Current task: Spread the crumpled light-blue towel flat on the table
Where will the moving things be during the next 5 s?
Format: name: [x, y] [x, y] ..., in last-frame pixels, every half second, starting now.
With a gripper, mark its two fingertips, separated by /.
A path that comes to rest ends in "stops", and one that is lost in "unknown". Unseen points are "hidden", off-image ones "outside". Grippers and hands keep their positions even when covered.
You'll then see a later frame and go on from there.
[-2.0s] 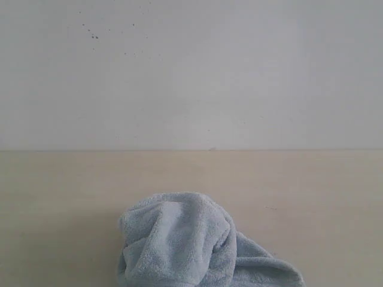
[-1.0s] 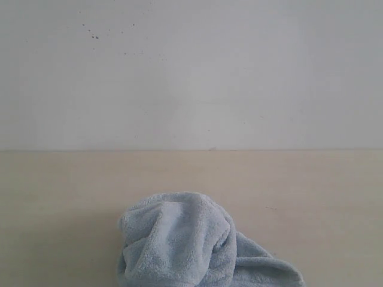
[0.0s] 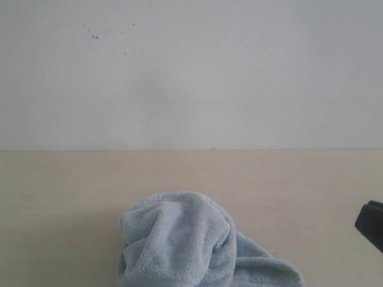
light-blue towel: [191, 248] [191, 248] [191, 248] [191, 248] [191, 248] [191, 248] [191, 248] [187, 245] [155, 230] [104, 234] [103, 238]
robot's left gripper: outside outside outside outside/[0, 258] [49, 217]/[58, 217] [94, 223]/[122, 224] [123, 243]/[147, 244] [139, 241]/[141, 241] [56, 128]/[58, 128] [21, 172]/[24, 172] [7, 134]/[46, 128]
robot's right gripper: [360, 213]/[363, 211] [359, 250]/[361, 248] [363, 246]/[366, 245] [364, 243]/[367, 242] [350, 193]/[354, 192] [289, 201]/[313, 194] [272, 234]/[299, 226] [235, 251]/[260, 238] [236, 252]/[261, 239] [233, 255]/[258, 240] [233, 256]/[257, 242]

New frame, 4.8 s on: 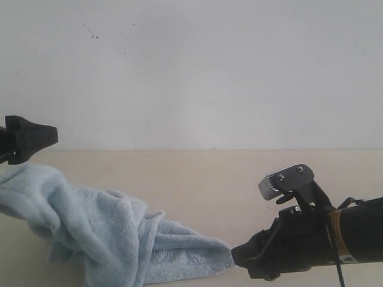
light-blue towel: [104, 234] [101, 244] [101, 249] [101, 249] [101, 249] [103, 243] [98, 233] [82, 230] [75, 237] [54, 263] [50, 265]
robot's left gripper: [17, 136]/[56, 133] [86, 169]/[113, 167] [148, 207]/[176, 213] [147, 219]/[175, 227] [149, 230]/[157, 233] [142, 171]/[146, 172] [100, 144]/[105, 145] [15, 133]/[22, 134] outside outside outside
robot's right gripper: [233, 256]/[257, 241] [233, 256]/[257, 241] [233, 256]/[257, 241] [232, 256]/[257, 241] [232, 256]/[257, 241] [231, 257]/[255, 241] [231, 256]/[255, 241] [234, 270]/[258, 255] [223, 248]/[245, 232] [212, 254]/[232, 239] [108, 230]/[127, 208]

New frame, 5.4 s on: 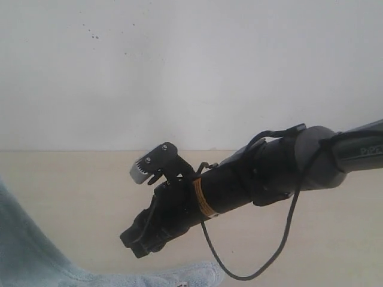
light-blue towel: [48, 266] [50, 271] [52, 271] [53, 269] [53, 269] [53, 269] [62, 262] [108, 218] [147, 205] [178, 206] [190, 196]
robot's right gripper: [122, 242]/[142, 221] [156, 263]/[170, 250] [188, 276]/[205, 260] [206, 241]/[226, 228] [215, 266]/[236, 252] [212, 278]/[232, 264] [211, 275]/[218, 271] [262, 156]/[267, 154] [345, 104]/[351, 102] outside outside

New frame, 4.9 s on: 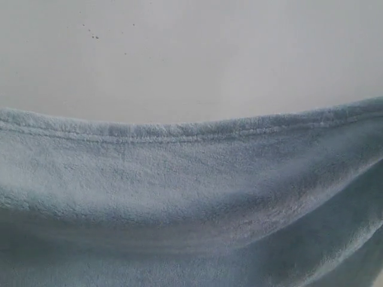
light-blue towel: [190, 203] [190, 196] [195, 239] [196, 244] [185, 240] [177, 240] stops
robot's right gripper: outside outside outside [369, 159]/[374, 155] [324, 154]/[328, 151] [283, 156]/[303, 144] [291, 137]/[311, 129] [299, 190]/[302, 189] [290, 188]/[307, 182] [286, 183]/[303, 178] [286, 183]/[303, 178]

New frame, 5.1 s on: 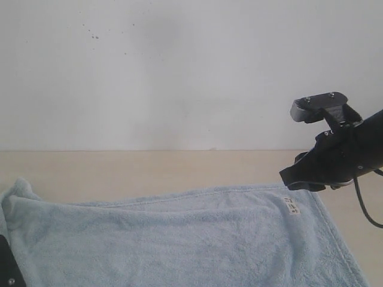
light-blue towel: [177, 243] [177, 243] [177, 243] [177, 243] [177, 243] [177, 243] [177, 243] [176, 243] [171, 243] [166, 243] [166, 243]

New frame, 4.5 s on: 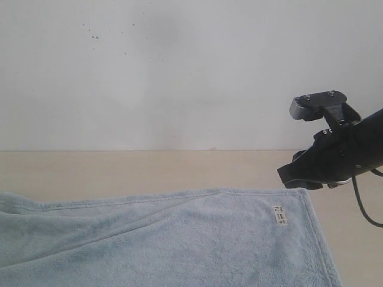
light-blue towel: [166, 243] [166, 243] [166, 243] [166, 243] [166, 243] [166, 243] [166, 243] [166, 243] [166, 243] [174, 247] [179, 249]
robot's right gripper: [283, 181]/[300, 176] [282, 183]/[300, 178] [282, 186]/[299, 181] [300, 225]/[301, 225] outside outside outside outside outside outside outside

